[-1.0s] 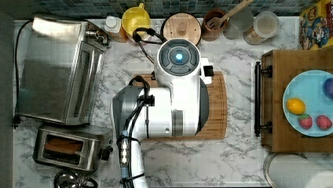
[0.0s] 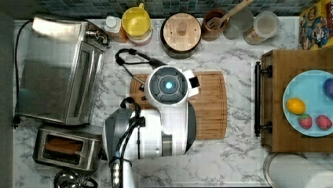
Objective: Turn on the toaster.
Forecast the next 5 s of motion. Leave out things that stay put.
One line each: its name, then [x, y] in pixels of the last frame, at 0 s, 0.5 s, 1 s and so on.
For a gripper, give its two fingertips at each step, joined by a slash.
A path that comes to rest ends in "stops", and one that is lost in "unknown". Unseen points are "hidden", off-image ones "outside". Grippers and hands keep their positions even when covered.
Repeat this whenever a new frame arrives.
gripper: [161, 99]/[157, 96] [144, 107]/[139, 105] [133, 120]/[128, 119] [124, 146]/[119, 145] [115, 160]/[111, 160] [110, 162]/[105, 163] [106, 162]/[101, 163] [108, 157]/[104, 157] [113, 154]/[108, 153] [114, 151]/[109, 151] [113, 150]/[109, 150]

